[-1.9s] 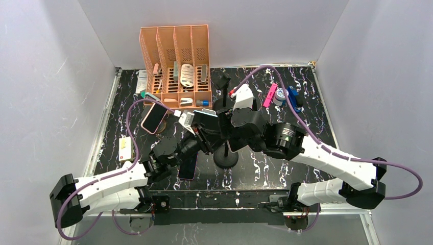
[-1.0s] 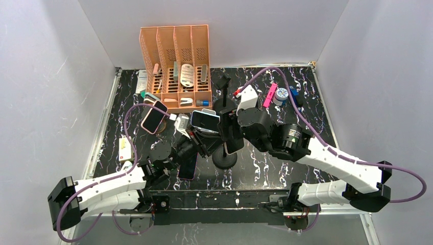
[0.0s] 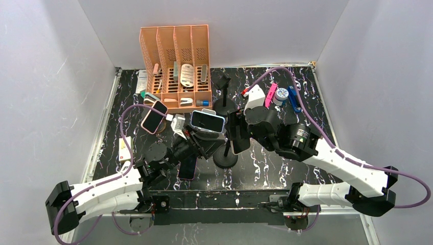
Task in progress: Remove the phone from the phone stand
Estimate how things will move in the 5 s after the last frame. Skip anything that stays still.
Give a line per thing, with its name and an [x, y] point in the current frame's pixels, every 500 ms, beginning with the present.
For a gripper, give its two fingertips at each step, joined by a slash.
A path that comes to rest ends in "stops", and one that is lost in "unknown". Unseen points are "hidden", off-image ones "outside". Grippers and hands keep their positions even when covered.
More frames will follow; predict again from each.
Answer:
phone in cream case: [237, 133] [237, 134] [237, 134] [237, 135] [236, 136] [236, 136] [235, 137] [233, 137] [224, 138] [224, 134] [223, 129]
black round-base phone stand: [228, 148] [228, 148] [228, 148] [227, 148] [227, 148] [227, 148] [227, 148] [226, 149] [217, 152] [219, 148] [219, 147]
robot's right gripper: [227, 125]/[246, 118] [226, 125]/[244, 119] [226, 125]/[244, 119] [226, 128]/[244, 122] [226, 130]/[243, 123] [226, 131]/[243, 123] [225, 132]/[241, 123] [224, 132]/[241, 123] [212, 134]/[228, 124] [216, 129]/[230, 122] [224, 125]/[243, 115]

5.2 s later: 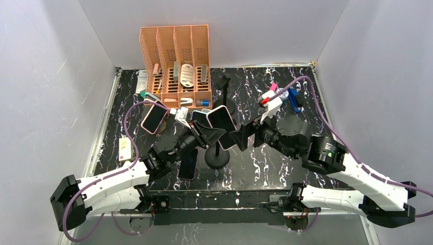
robot's left gripper: [222, 129]/[224, 129] [223, 127]/[225, 126] [222, 126]/[224, 125] [222, 126]/[224, 125] [212, 128]/[220, 125] [214, 128]/[222, 128] [221, 129]/[223, 130] [221, 128]/[224, 128] [221, 128]/[223, 128] [221, 128]/[223, 128] [217, 132]/[224, 131]
robot's right gripper: [229, 133]/[247, 121] [223, 143]/[240, 131] [217, 140]/[235, 127] [217, 137]/[234, 126] [220, 141]/[237, 130] [222, 144]/[238, 133] [223, 145]/[239, 134] [223, 145]/[241, 132] [220, 141]/[238, 126] stops

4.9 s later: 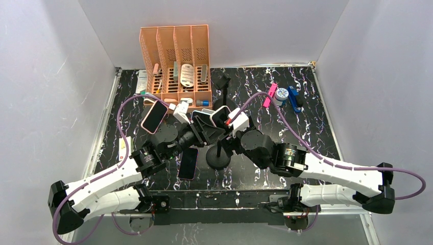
phone in cream case: [226, 126] [226, 127] [226, 128] [227, 129] [227, 131] [223, 137] [221, 136] [213, 125] [192, 112] [191, 104] [189, 107]
robot's left gripper: [218, 130]/[224, 129] [218, 132]/[223, 133] [219, 136]/[223, 137] [219, 136]/[221, 137] [217, 136]/[219, 137] [218, 134]/[220, 134] [212, 137]/[220, 139] [176, 119]/[185, 122] [177, 110]/[186, 116] [186, 107]/[195, 110] [190, 107]/[192, 107]
robot's right gripper: [221, 139]/[237, 127] [221, 142]/[236, 129] [222, 142]/[237, 130] [222, 142]/[238, 130] [222, 144]/[237, 133] [220, 154]/[233, 142] [217, 157]/[227, 142] [204, 144]/[214, 128] [185, 128]/[198, 114] [183, 120]/[198, 108] [184, 122]/[199, 109]

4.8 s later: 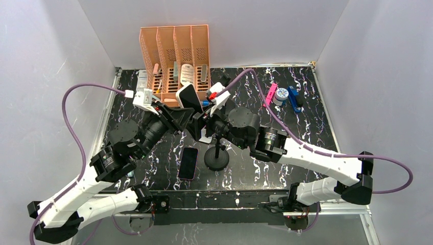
phone in cream case: [191, 105] [187, 108] [181, 115] [173, 141] [180, 150] [184, 154] stops
black round-base phone stand: [219, 147] [219, 147] [219, 147] [219, 147] [219, 147] [219, 147] [219, 146] [228, 140] [247, 120] [250, 93] [241, 76]
robot's left gripper: [188, 107]/[193, 108] [188, 109]/[189, 109] [178, 113]/[180, 113] [171, 139]/[173, 140] [180, 151]/[182, 152] stops
robot's right gripper: [183, 122]/[199, 109] [183, 125]/[198, 112] [200, 131]/[214, 113] [228, 150]/[241, 136] [223, 154]/[233, 145] [215, 145]/[226, 137] [213, 138]/[220, 133] [224, 133]/[226, 132] [254, 105]/[257, 105] [251, 74]/[254, 74] [241, 65]/[243, 65]

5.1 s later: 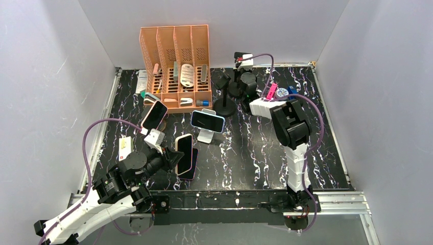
phone in cream case: [183, 154] [183, 154] [183, 154] [184, 154] [193, 160] [207, 155] [212, 154] [216, 156] [225, 165] [218, 168] [211, 167]
robot's left gripper: [182, 151]/[183, 152] [182, 151]/[183, 152] [182, 151]/[183, 152] [182, 152]/[184, 153] [191, 157]/[192, 158] [205, 152]/[206, 153] [210, 150]/[211, 152] [194, 142]/[202, 150] [164, 132]/[179, 134] [165, 133]/[179, 136] [167, 133]/[181, 137]
robot's right gripper: [240, 65]/[242, 65] [234, 68]/[243, 67] [232, 66]/[248, 65] [246, 78]/[266, 78] [226, 113]/[235, 105] [222, 153]/[220, 143] [214, 157]/[213, 154] [216, 157]/[216, 156] [224, 168]/[225, 168] [217, 169]/[218, 169] [210, 167]/[211, 168]

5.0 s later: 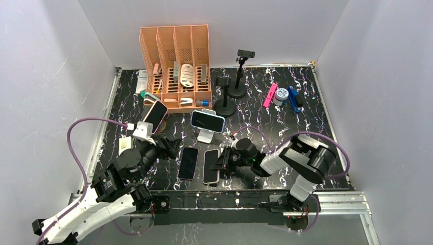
robot's left gripper: [167, 133]/[181, 137] [167, 133]/[182, 137] [167, 133]/[182, 137] [169, 134]/[183, 138] [170, 134]/[184, 138] [170, 134]/[184, 138] [170, 134]/[184, 138] [170, 135]/[185, 139] [169, 134]/[185, 139] [173, 136]/[189, 141] [179, 138]/[194, 146]
robot's right gripper: [210, 167]/[211, 168] [207, 165]/[210, 167] [210, 163]/[216, 166] [216, 167]/[221, 169] [212, 169]/[216, 171] [212, 162]/[218, 164] [211, 161]/[217, 162] [215, 138]/[225, 134] [207, 114]/[222, 106] [224, 110]/[235, 107] [220, 120]/[227, 117]

